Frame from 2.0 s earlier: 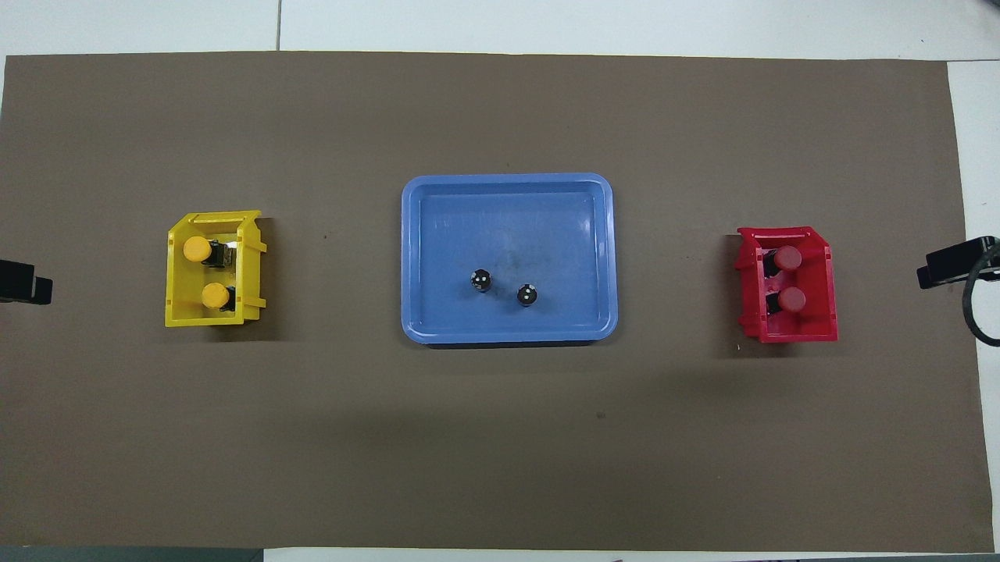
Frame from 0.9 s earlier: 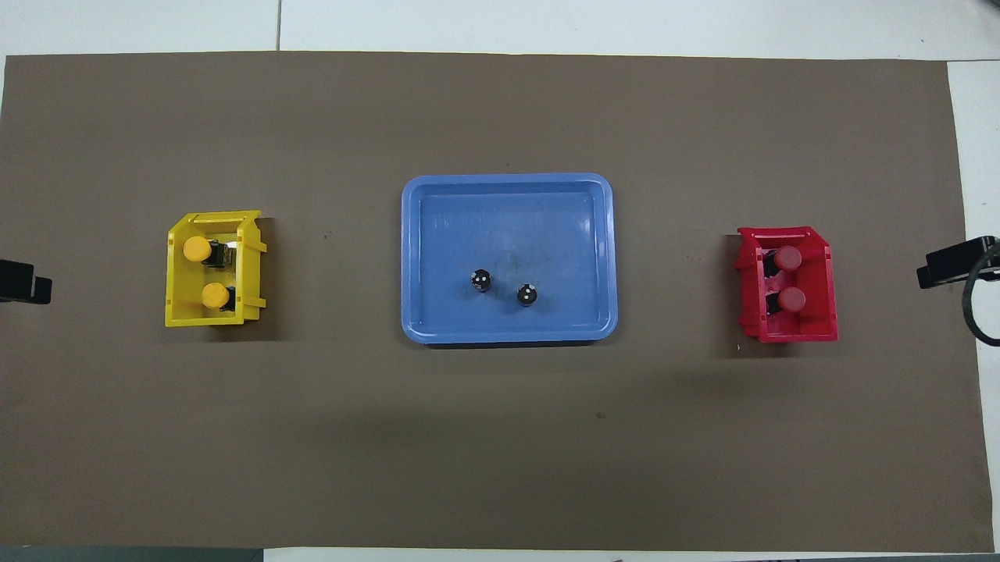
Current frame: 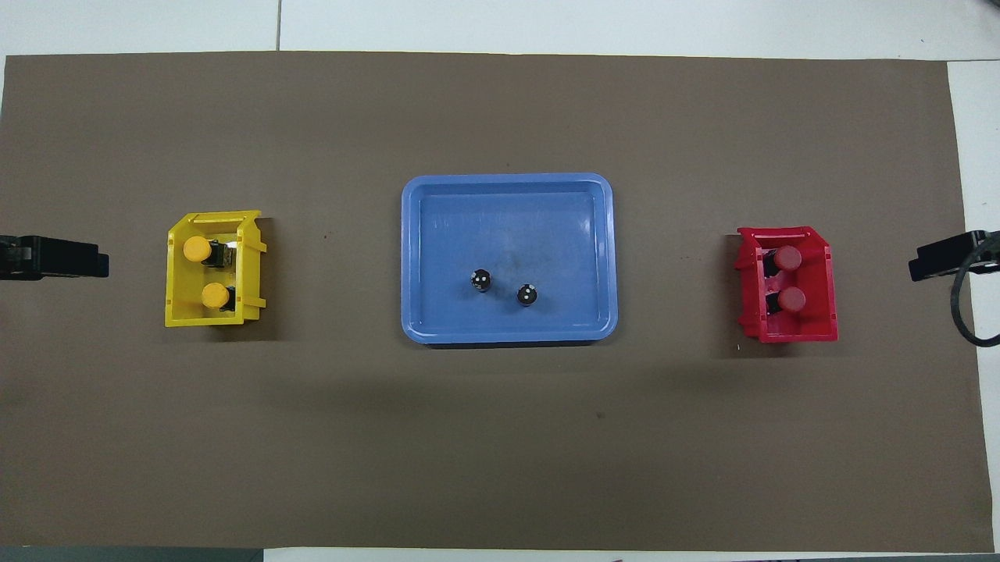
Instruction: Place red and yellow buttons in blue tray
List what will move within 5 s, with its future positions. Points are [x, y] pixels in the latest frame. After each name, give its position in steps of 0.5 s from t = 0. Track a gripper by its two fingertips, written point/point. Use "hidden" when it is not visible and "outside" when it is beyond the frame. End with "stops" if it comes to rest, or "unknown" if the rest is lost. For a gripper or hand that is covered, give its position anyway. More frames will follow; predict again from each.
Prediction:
yellow push button: [205, 251] [205, 251] [205, 251] [205, 251] [205, 251] [205, 251] [205, 251] [207, 253] [201, 252] [245, 227] [374, 219]
robot's left gripper: [104, 261]/[13, 263] [154, 230]/[74, 232] [194, 228]/[134, 231] [197, 232]/[162, 236] [209, 235]/[166, 243] [214, 240]/[173, 248] [220, 236]/[180, 244] [213, 238]/[188, 243] [211, 240]/[186, 245] [229, 200]/[200, 208] [381, 198]/[354, 210]
robot's right gripper: outside/[919, 266] [983, 206]/[901, 213] [892, 184]/[824, 192] [840, 226]/[784, 236] [823, 249]/[781, 259] [819, 245]/[783, 254] [812, 244]/[777, 252] [808, 244]/[774, 253] [807, 243]/[773, 252] [803, 248]/[769, 256] [799, 250]/[771, 257]

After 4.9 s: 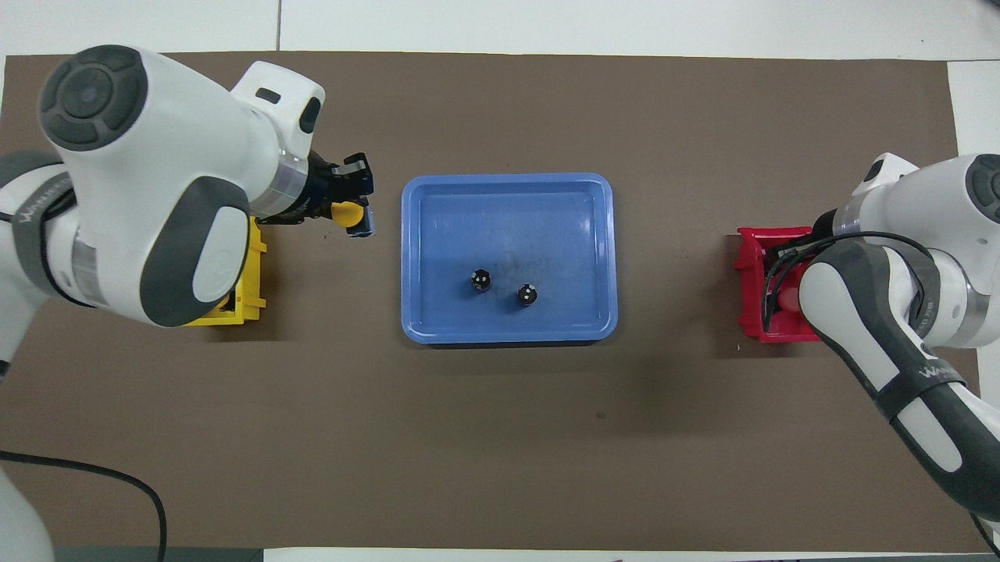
yellow push button: [353, 217] [429, 223] [480, 226] [479, 222] stops
red push button: [783, 259] [786, 256] [793, 250] [806, 224] [785, 208] [729, 202] [675, 200] hidden hidden hidden hidden
robot's left gripper: [357, 196]/[331, 207] [460, 216]/[436, 227] [485, 205]/[463, 216] [485, 202]/[464, 212] [484, 201]/[461, 209] [496, 197]/[451, 211] [425, 150]/[366, 166] [272, 183]/[208, 187] [235, 247]/[173, 248] [220, 280]/[164, 280] [216, 285]/[176, 284]
robot's right gripper: [800, 249]/[770, 257] [796, 251]/[772, 257] [810, 238]/[785, 245] [838, 203]/[810, 212] [803, 193]/[774, 202] [746, 184]/[716, 192] [695, 183]/[665, 190] [618, 192]/[590, 196] [591, 180]/[564, 184] [584, 189]/[558, 192] [584, 198]/[559, 202]

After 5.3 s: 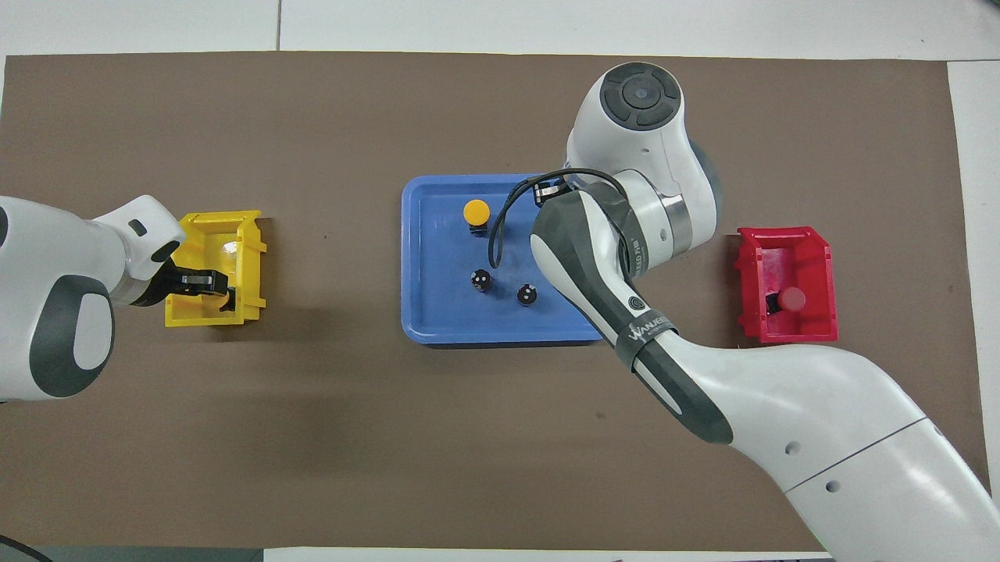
yellow push button: [219, 297] [219, 297] [219, 297] [219, 297] [219, 297] [219, 297] [207, 279] [224, 246] [329, 220] [401, 217] [436, 219]
robot's left gripper: [218, 286]/[179, 286] [223, 289]/[184, 288] [224, 287]/[185, 287] [229, 288]/[190, 288] [225, 291]/[193, 291] [225, 292]/[195, 293] [224, 287]/[198, 289] [211, 224]/[179, 229] [343, 204]/[313, 208] [421, 202]/[393, 204] [443, 206]/[417, 209]
robot's right gripper: [585, 203]/[560, 207] [580, 214]/[555, 217] [595, 208]/[545, 215] [647, 167]/[597, 171] [791, 186]/[741, 195] [833, 247]/[787, 254] [823, 277]/[779, 284] [819, 281]/[778, 287] [811, 282]/[774, 288] [809, 286]/[773, 292] [806, 292]/[772, 298]

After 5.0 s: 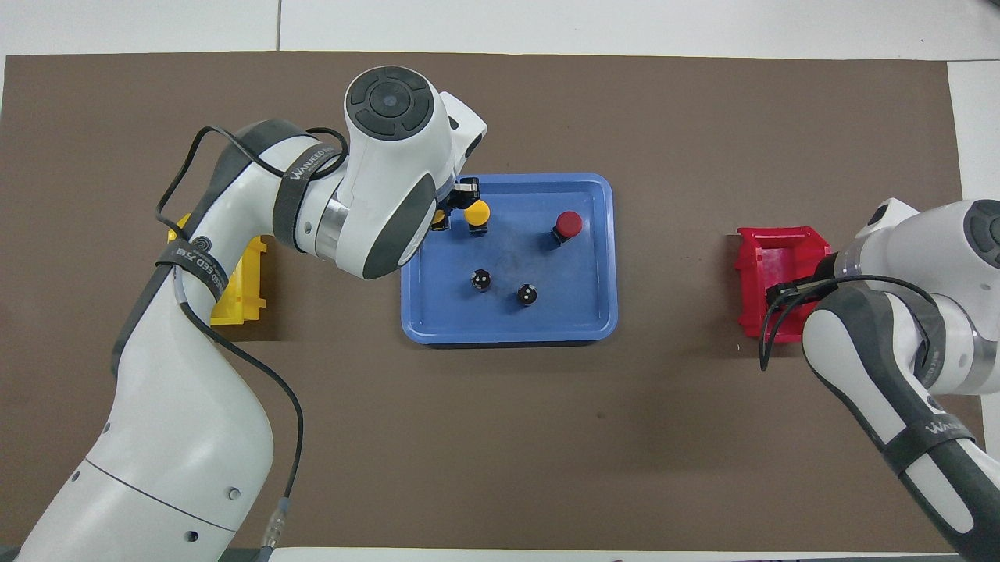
red push button: [787, 300] [787, 300] [794, 285] [801, 263] [782, 228] [752, 211] hidden hidden hidden hidden hidden
robot's left gripper: [443, 206]/[417, 209] [444, 204]/[418, 207] [442, 202]/[417, 205] [457, 200]/[406, 205] [453, 189]/[397, 195] [355, 157]/[287, 165] [134, 198]/[43, 203] [127, 253]/[47, 258] stops
robot's right gripper: [806, 292]/[772, 298] [801, 295]/[776, 299] [803, 283]/[777, 288] [823, 254]/[796, 260] [808, 213]/[778, 223] [760, 196]/[729, 205] [624, 176]/[593, 181] [541, 166]/[513, 171] [542, 177]/[516, 182] [540, 193]/[515, 198] [543, 207]/[518, 211]

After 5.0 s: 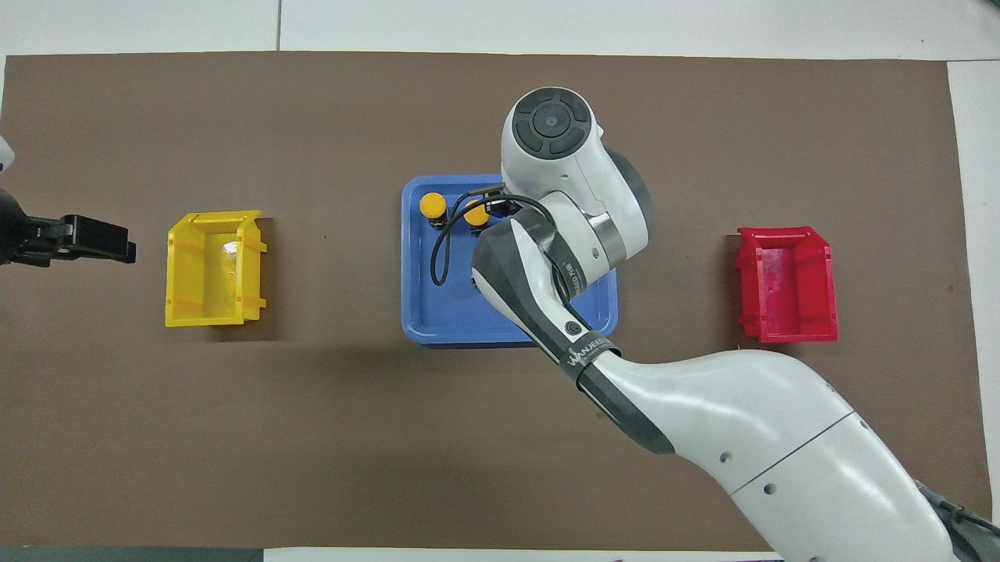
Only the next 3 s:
robot's right gripper: [543, 207]/[518, 211] [546, 208]/[516, 213] [570, 191]/[512, 198] [680, 154]/[610, 160] [867, 177]/[781, 186] outside/[928, 264] outside/[979, 271]

